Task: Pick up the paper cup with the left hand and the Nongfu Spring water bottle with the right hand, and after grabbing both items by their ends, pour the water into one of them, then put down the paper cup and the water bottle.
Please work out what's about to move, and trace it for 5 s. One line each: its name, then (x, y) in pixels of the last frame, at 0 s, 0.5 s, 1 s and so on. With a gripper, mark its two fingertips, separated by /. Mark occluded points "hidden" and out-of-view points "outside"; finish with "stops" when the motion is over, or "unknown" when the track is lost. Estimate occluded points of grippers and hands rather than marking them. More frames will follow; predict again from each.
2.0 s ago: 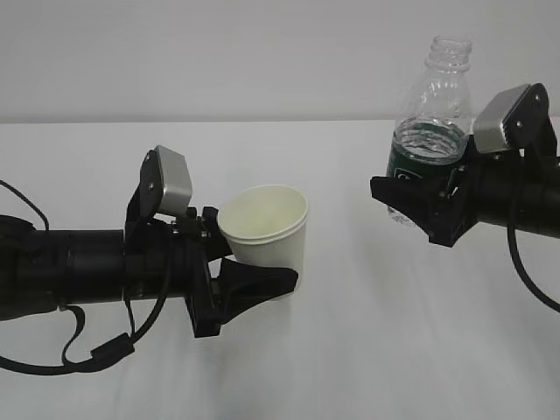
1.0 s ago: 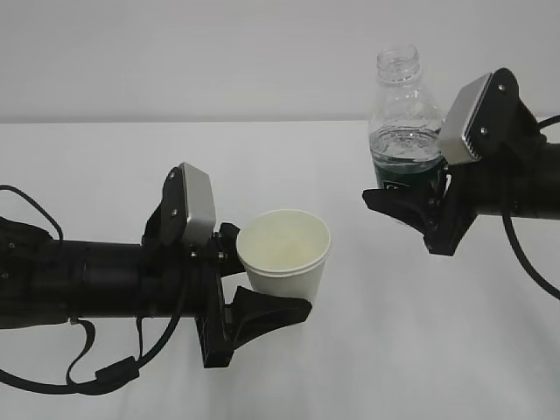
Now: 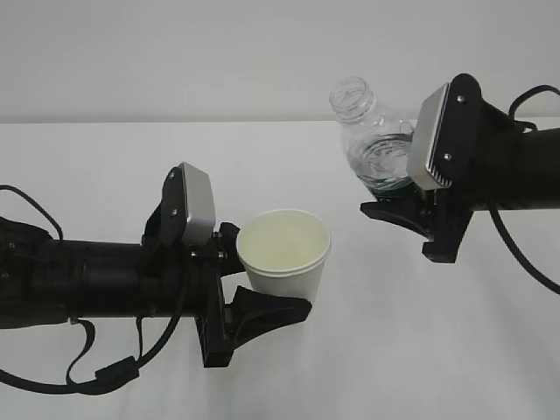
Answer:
white paper cup: (284, 264) (284, 262) (291, 266) (304, 281) (305, 284) (310, 270) (313, 261) (314, 264) (315, 268) stops
clear water bottle with green label: (385, 150) (382, 158) (382, 161) (382, 166) (381, 153) (379, 145) (379, 145) (380, 151) (381, 156) (384, 162) (383, 152)
robot's left gripper: (292, 264)/(306, 304) (291, 262)/(306, 302) (299, 264)/(313, 306) (313, 281)/(326, 327) (313, 285)/(326, 331) (320, 268)/(334, 312) (320, 262)/(334, 306) (321, 265)/(334, 309) (321, 268)/(334, 312) stops
robot's right gripper: (368, 209)/(378, 165) (372, 216)/(377, 169) (375, 215)/(379, 169) (379, 215)/(381, 168) (380, 206)/(379, 158) (377, 180)/(376, 132) (378, 180)/(375, 132) (379, 180)/(374, 132) (380, 180)/(373, 132) (382, 180)/(372, 133) (381, 166)/(370, 119)

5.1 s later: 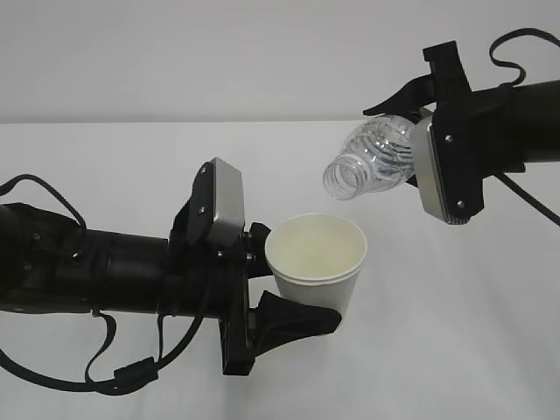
clear water bottle with green label: (383, 150) (385, 150) (386, 149) (386, 143) (386, 137) stops
robot's right gripper: (381, 163)/(370, 116) (382, 162)/(369, 116) (382, 161)/(368, 116) (381, 146)/(367, 100) stops

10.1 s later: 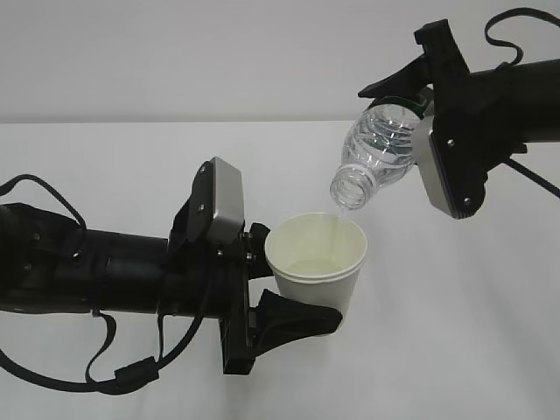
robot's left gripper: (324, 271)/(336, 315) (324, 271)/(336, 315) (324, 271)/(336, 315) (324, 271)/(336, 315) (325, 271)/(338, 315) (325, 271)/(338, 315) (335, 279)/(347, 326) (335, 273)/(349, 318) (334, 271)/(349, 315) (334, 272)/(348, 317) (333, 275)/(347, 320)

